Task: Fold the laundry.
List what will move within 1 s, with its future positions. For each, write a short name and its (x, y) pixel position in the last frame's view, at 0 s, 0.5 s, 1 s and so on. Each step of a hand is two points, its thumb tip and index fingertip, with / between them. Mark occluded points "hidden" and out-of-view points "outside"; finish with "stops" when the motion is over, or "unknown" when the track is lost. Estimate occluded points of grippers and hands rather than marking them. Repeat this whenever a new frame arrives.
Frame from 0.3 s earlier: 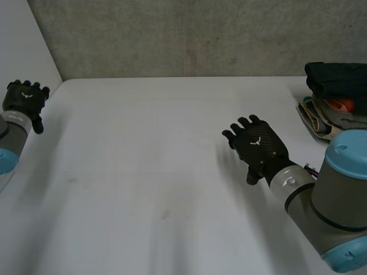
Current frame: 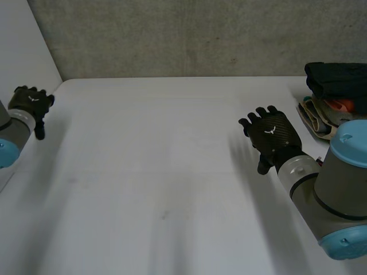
left black-gloved robot hand: (41, 138)/(52, 97) (15, 167)/(36, 122) (11, 160)/(11, 106)
right black-gloved robot hand: (262, 172)/(240, 120) (259, 180)/(232, 131) (257, 170)/(237, 118)

